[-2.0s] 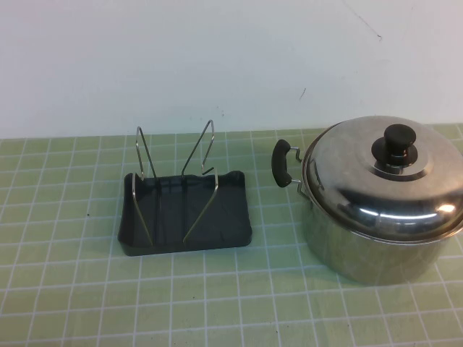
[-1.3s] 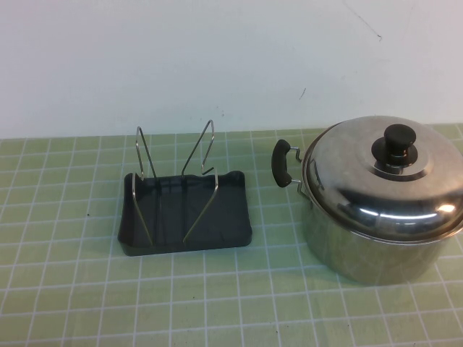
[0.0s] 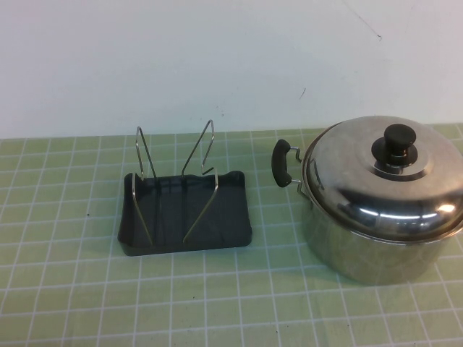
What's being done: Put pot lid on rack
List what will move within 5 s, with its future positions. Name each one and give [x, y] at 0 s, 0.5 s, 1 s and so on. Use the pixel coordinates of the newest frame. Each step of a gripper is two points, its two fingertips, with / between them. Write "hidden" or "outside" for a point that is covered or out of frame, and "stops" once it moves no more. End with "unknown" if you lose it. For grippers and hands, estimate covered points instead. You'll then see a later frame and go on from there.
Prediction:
steel pot lid with black knob: [388, 176] [388, 176] [388, 176] [390, 171] [395, 161] [409, 128] [391, 150] [369, 144] [366, 141] [349, 108] [282, 80]
robot's left gripper: outside outside outside outside outside [5, 342]/[5, 342] [37, 320]/[37, 320] [158, 215]/[168, 217] [261, 136]/[274, 124] [360, 99]/[366, 95] [270, 49]/[274, 46]
robot's right gripper: outside outside [383, 124]/[423, 109] [372, 136]/[401, 127] [390, 96]/[417, 87] [436, 41]/outside [382, 91]/[408, 71] [371, 73]/[395, 48] [370, 70]/[394, 43] [373, 70]/[398, 45] [381, 72]/[421, 32]

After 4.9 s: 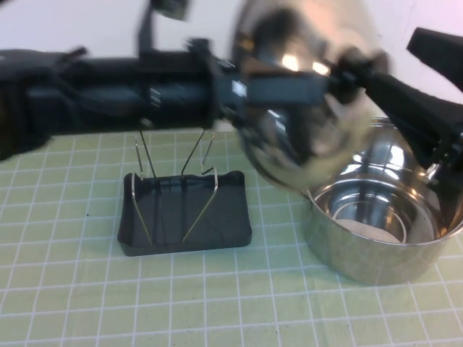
steel pot lid with black knob: [307, 84] [182, 65] [192, 119] [188, 138] [181, 159] [179, 163] stops
robot's left gripper: [312, 78]/[316, 75] [209, 70]/[216, 70] [217, 132]/[224, 133] [211, 146]/[218, 148] [181, 136]/[200, 142] [75, 153]/[75, 154] outside outside outside stops
robot's right gripper: [371, 80]/[409, 42] [399, 76]/[443, 40] [401, 78]/[445, 43] [403, 82]/[447, 48] [410, 80]/[455, 46] outside outside outside outside outside outside

